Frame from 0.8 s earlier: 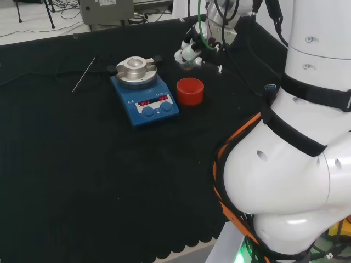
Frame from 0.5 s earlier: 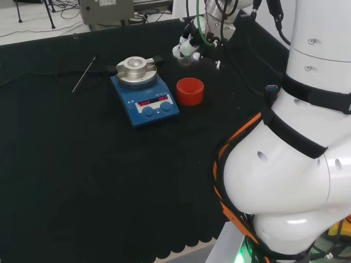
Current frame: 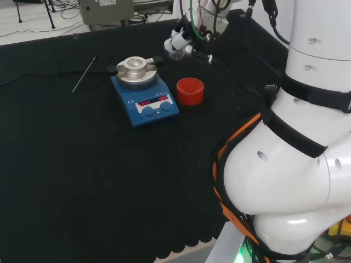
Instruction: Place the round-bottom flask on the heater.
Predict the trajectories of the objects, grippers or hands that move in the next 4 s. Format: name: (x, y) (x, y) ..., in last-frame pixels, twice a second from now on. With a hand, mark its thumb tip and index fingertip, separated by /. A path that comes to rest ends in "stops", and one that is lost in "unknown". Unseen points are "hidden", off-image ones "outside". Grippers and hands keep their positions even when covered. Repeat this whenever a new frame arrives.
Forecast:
clear glass round-bottom flask: (177, 51) (156, 50) (141, 53) (136, 56) (133, 58) stops
five-fingered robot hand: (186, 49)/(170, 49) (167, 45)/(150, 47) (152, 48)/(134, 50) (146, 50)/(129, 52) (143, 51)/(126, 54) (145, 52)/(128, 56) (148, 53)/(131, 55) (148, 52)/(131, 54) (150, 48)/(131, 49)

